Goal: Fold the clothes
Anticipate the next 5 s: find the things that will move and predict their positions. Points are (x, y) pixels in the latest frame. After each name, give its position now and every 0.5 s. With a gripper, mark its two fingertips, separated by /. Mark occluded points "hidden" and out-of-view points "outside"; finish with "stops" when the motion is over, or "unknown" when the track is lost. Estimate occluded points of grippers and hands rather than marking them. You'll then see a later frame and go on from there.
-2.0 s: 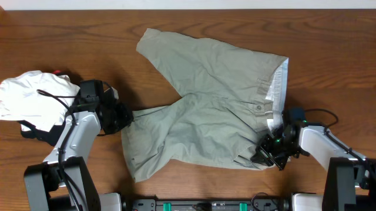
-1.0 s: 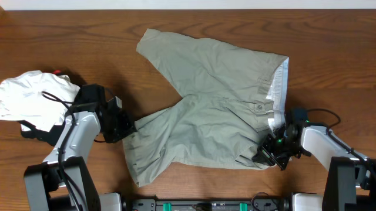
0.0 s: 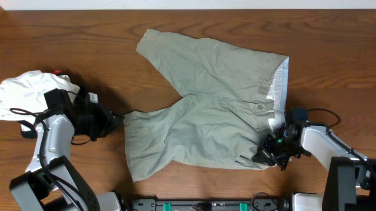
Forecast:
khaki green shorts: (210, 107) (210, 107) (210, 107) (210, 107) (207, 106) (207, 108) (213, 111) (216, 112) stops
robot's left gripper: (119, 122)/(123, 117) (114, 129)/(122, 121) (126, 129)/(134, 122) (129, 124)/(129, 124) (116, 105)/(117, 104) (113, 123)/(118, 118) (115, 119)/(121, 113) (106, 104)/(113, 99) (124, 70)/(138, 65) (130, 69)/(143, 64) (141, 68)/(155, 64)
robot's right gripper: (254, 159)/(254, 159) (254, 159)/(254, 159) (254, 159)/(254, 159) (254, 159)/(254, 159) (254, 159)/(255, 159) (255, 159)/(255, 159) (272, 154)/(272, 154) (301, 121)/(303, 122) (290, 121)/(293, 122) (290, 123)/(294, 125) (290, 125)/(294, 126)

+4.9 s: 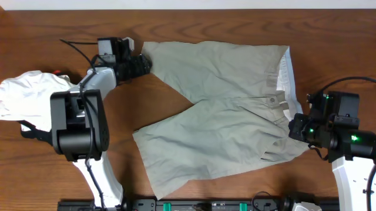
khaki green shorts: (219, 113) (219, 113) (215, 113) (213, 113) stops
robot's left gripper: (139, 67)/(152, 64) (149, 70)/(150, 70) (144, 31)/(145, 31) (142, 76)/(146, 74) (129, 91)/(141, 88) (133, 89)/(144, 85) (140, 86)/(141, 85) (141, 106)/(142, 105) (129, 101)/(129, 101) (128, 104)/(138, 101) (139, 108)/(148, 104)

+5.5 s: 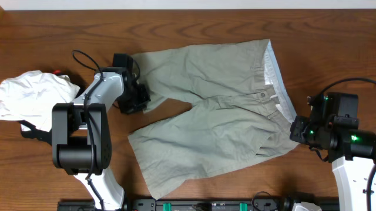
khaki green shorts: (210, 113) (209, 113) (208, 114) (208, 114) (214, 113) (223, 109) (227, 110) stops
robot's left gripper: (144, 110)/(145, 109) (123, 120)/(124, 120) (122, 118)/(123, 118) (123, 117)/(123, 117) (127, 109)/(130, 108) (122, 108)/(135, 104) (119, 110)/(135, 104) (137, 153)/(152, 146) (147, 167)/(161, 162) (156, 181)/(171, 179) (162, 185)/(176, 181)
robot's right gripper: (292, 127)/(297, 129) (285, 109)/(289, 110) (241, 83)/(246, 83) (241, 88)/(246, 88) (259, 85)/(265, 87) (266, 84)/(276, 87) (294, 96)/(311, 103) (295, 127)/(315, 141) (292, 133)/(311, 147) stops

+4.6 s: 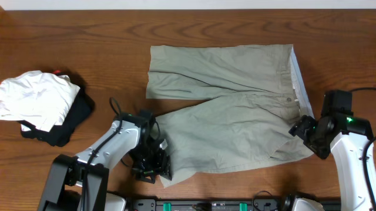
khaki green shorts: (227, 110) (227, 110) (227, 110) (227, 110) (226, 107) (223, 105) (222, 104) (223, 105) (227, 108) (232, 107) (234, 104)
robot's left gripper: (157, 183)/(172, 181) (162, 186)/(177, 181) (167, 183)/(171, 182) (167, 182)/(167, 182) (158, 162)/(158, 161) (149, 153)/(149, 152) (148, 154)/(149, 153) (146, 156)/(147, 156) (140, 152)/(140, 152) (129, 133)/(130, 133) (133, 83)/(133, 83)
robot's right gripper: (295, 132)/(313, 147) (295, 131)/(313, 147) (295, 132)/(313, 147) (295, 133)/(314, 148) (304, 136)/(321, 152) (296, 146)/(312, 162) (301, 155)/(301, 155) (303, 157)/(303, 157) (323, 150)/(323, 150) (325, 150)/(325, 150) (325, 113)/(325, 113)

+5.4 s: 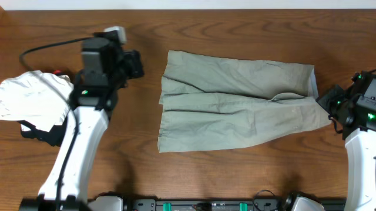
robot's left gripper: (142, 54)/(143, 54) (155, 94)/(164, 93) (156, 108)/(166, 106) (163, 113)/(172, 111) (163, 114)/(173, 111) (165, 115)/(175, 112) (168, 114)/(174, 113) (165, 114)/(173, 112) (172, 115)/(174, 115) stops
robot's right gripper: (327, 97)/(327, 97) (324, 100)/(324, 100) (324, 103)/(324, 103) stops

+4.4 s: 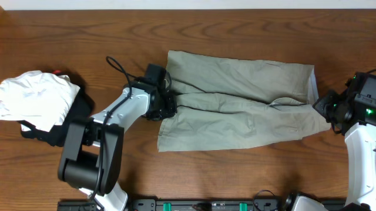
khaki green shorts: (236, 101) (236, 101) (236, 100) (236, 96) (236, 93) (237, 90) (238, 87) stops
robot's left gripper: (171, 114)/(175, 113) (171, 113)/(175, 112) (170, 111)/(170, 111) (156, 94)/(156, 94) (137, 107)/(138, 107) (130, 86)/(131, 86) (153, 43)/(153, 43) (165, 39)/(166, 39) (155, 41)/(176, 40) (155, 56)/(174, 56) (161, 72)/(178, 73)
robot's right gripper: (324, 105)/(324, 105) (324, 105)/(324, 105) (323, 106)/(323, 106) (322, 111)/(322, 111) (334, 114)/(334, 114) (340, 103)/(340, 103) (334, 81)/(334, 81) (326, 79)/(326, 79) (320, 75)/(328, 84) (323, 75)/(333, 85) (318, 93)/(332, 107)

